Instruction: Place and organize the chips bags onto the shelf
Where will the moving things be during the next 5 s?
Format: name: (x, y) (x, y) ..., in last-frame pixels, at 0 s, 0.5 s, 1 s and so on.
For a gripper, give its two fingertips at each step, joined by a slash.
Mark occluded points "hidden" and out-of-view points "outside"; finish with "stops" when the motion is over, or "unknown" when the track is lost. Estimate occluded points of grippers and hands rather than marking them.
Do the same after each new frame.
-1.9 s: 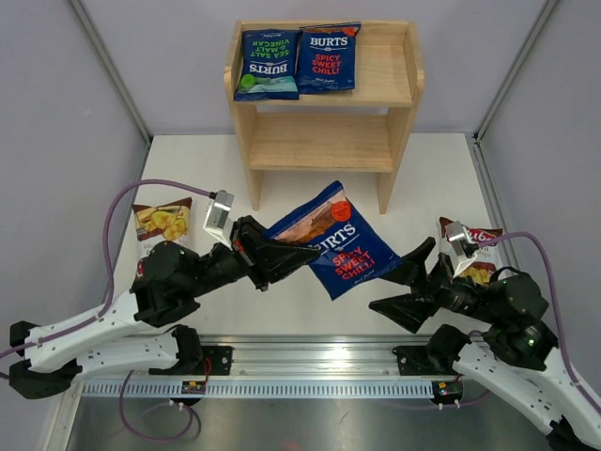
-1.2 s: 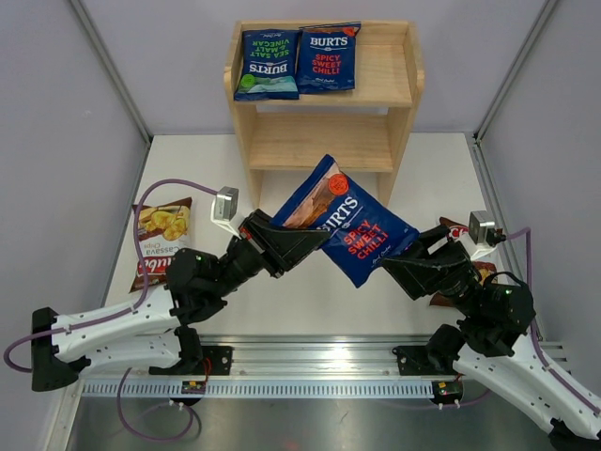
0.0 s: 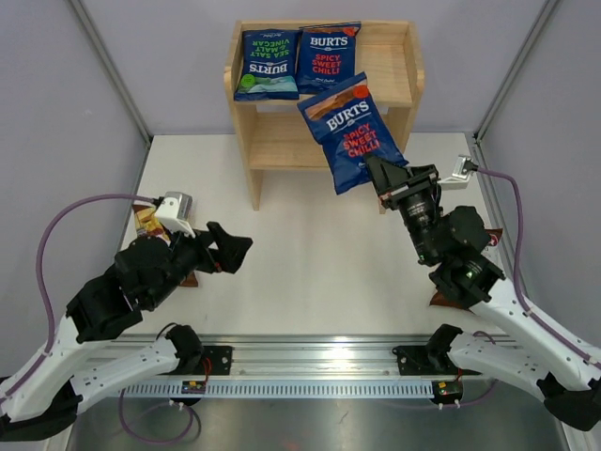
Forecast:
blue Burts spicy sweet chilli bag: (351, 133) (378, 65) (388, 54) (382, 57) (378, 59) stops
robot's left gripper: (217, 234)/(250, 239) (205, 259)/(237, 268) (201, 261)/(231, 270) (200, 262)/(230, 271) (200, 262)/(229, 272) (198, 262)/(228, 272) (198, 262)/(228, 272) (197, 263)/(227, 273) (197, 263)/(225, 273) (196, 263)/(224, 273) (192, 262)/(221, 270)
robot's right gripper: (369, 155)/(370, 156) (387, 85)/(387, 88) (396, 71)/(396, 75) (389, 74)/(389, 78) (384, 79)/(384, 83) (384, 85)/(384, 89) (386, 76)/(387, 90) (388, 73)/(390, 96) (389, 91)/(390, 100) (386, 91)/(386, 96) (388, 81)/(389, 107)

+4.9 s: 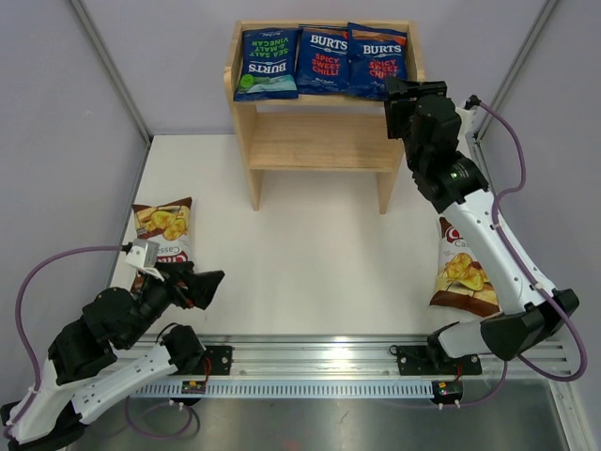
brown Chuba cassava chips bag: (164, 244) (164, 244) (164, 244) (164, 244) (164, 244) (174, 238) (202, 239) (210, 241) (210, 240) (206, 240) (197, 230)
robot's left gripper: (193, 262)/(222, 271) (184, 259)/(219, 258) (154, 241)/(183, 220) (127, 238)/(155, 216) (122, 239)/(149, 219) (158, 235)/(176, 217) (190, 234)/(210, 212) (171, 206)/(195, 187) (197, 208)/(211, 193) (202, 200)/(203, 199) (176, 183)/(176, 183)
robot's right gripper: (389, 78)/(389, 102) (386, 113)/(397, 143) (393, 217)/(418, 213) (359, 272)/(369, 256) (367, 310)/(362, 280) (373, 327)/(365, 291) (370, 320)/(363, 287) (367, 317)/(362, 286) (366, 318)/(360, 288) (362, 309)/(357, 283) (352, 292)/(350, 272)

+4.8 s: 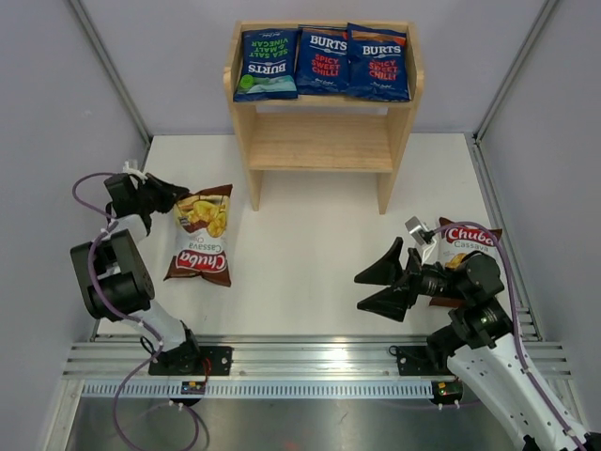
brown Chuba cassava chips bag: (201, 236) (188, 217) (175, 199) (172, 197) (179, 208) (198, 218) (231, 226) (275, 215) (298, 184) (296, 164) (292, 155)
robot's left gripper: (187, 189)/(187, 189) (162, 161)/(162, 161) (127, 136)/(127, 135) (125, 129)/(125, 129) (141, 134)/(141, 134) (166, 144)/(166, 144) (179, 143)/(177, 125) (150, 197)/(181, 183) (177, 245)/(211, 241) (179, 249)/(212, 247) (179, 248)/(212, 246)
robot's right gripper: (358, 302)/(355, 278) (333, 276)/(334, 265) (261, 286)/(263, 269) (196, 285)/(206, 256) (181, 264)/(192, 237) (204, 268)/(207, 256) (246, 282)/(246, 269) (284, 278)/(292, 272) (296, 221)/(305, 220) (297, 191)/(305, 192) (291, 182)/(298, 186)

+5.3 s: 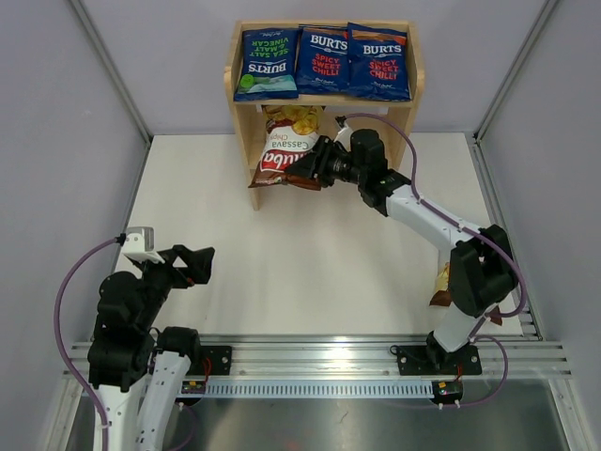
brown Chuba cassava chips bag: (289, 146) (283, 138) (278, 134) (279, 136) stops
robot's left gripper: (179, 248)/(212, 247) (179, 248)/(212, 247) (180, 248)/(212, 248) (180, 249)/(213, 249) (180, 249)/(213, 250) (180, 249)/(213, 250) (180, 249)/(213, 250) (182, 249)/(214, 249) (195, 249)/(226, 247) (199, 251)/(230, 253) (208, 253)/(238, 259)
robot's right gripper: (287, 170)/(294, 174) (281, 158)/(288, 163) (275, 151)/(282, 156) (272, 152)/(286, 162) (279, 156)/(296, 167) (288, 165)/(307, 176) (302, 183)/(321, 192) (353, 218)/(380, 225) (441, 214)/(467, 237) (496, 213)/(519, 238) (471, 224)/(489, 247)

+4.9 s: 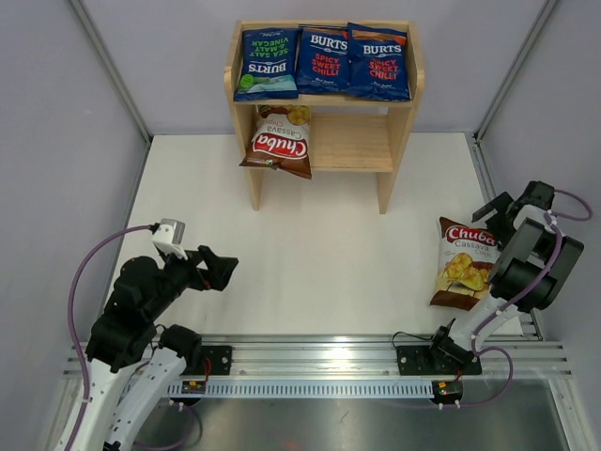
brown Chuba cassava chips bag: (468, 269) (458, 271) (459, 267) (463, 254) (447, 236) (410, 249) (403, 256) (398, 253) (393, 252) (387, 273) (360, 248)
robot's left gripper: (207, 253)/(237, 258) (208, 253)/(238, 260) (209, 254)/(239, 260) (212, 254)/(241, 260) (236, 255)/(261, 264) (303, 253)/(324, 272) (339, 245)/(365, 266) (356, 248)/(381, 271) (367, 254)/(383, 270) (365, 273)/(368, 277) (337, 258)/(341, 260)
robot's right gripper: (475, 222)/(494, 246) (464, 236)/(467, 241) (465, 227)/(465, 227) (475, 210)/(475, 210) (444, 190)/(444, 190) (387, 211)/(387, 211) (372, 225)/(372, 225) (368, 224)/(368, 224) (367, 225)/(367, 225) (362, 229)/(379, 222) (408, 220)/(437, 220)

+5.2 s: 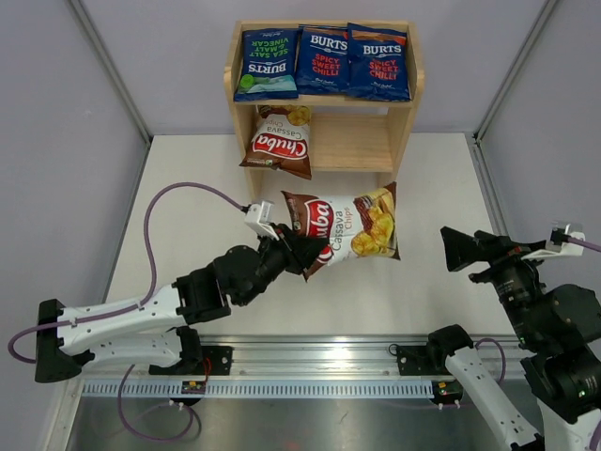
brown Chuba cassava chips bag: (344, 229) (336, 190) (337, 153) (346, 145) (355, 138) (360, 137) stops
robot's left gripper: (322, 238)/(326, 239) (311, 202)/(314, 199) (332, 172)/(335, 169) (348, 156)/(351, 152) (360, 150)/(363, 146) (365, 152)/(372, 145) (370, 162)/(381, 153) (370, 157)/(382, 148) (357, 165)/(378, 147) (336, 200)/(361, 185) (275, 213)/(311, 208)
robot's right gripper: (446, 227)/(478, 230) (452, 239)/(484, 244) (449, 248)/(480, 248) (462, 269)/(491, 262) (464, 278)/(493, 269) (460, 281)/(488, 271) (460, 283)/(488, 272) (455, 282)/(482, 272) (449, 283)/(475, 273) (423, 262)/(450, 255) (417, 242)/(451, 242)

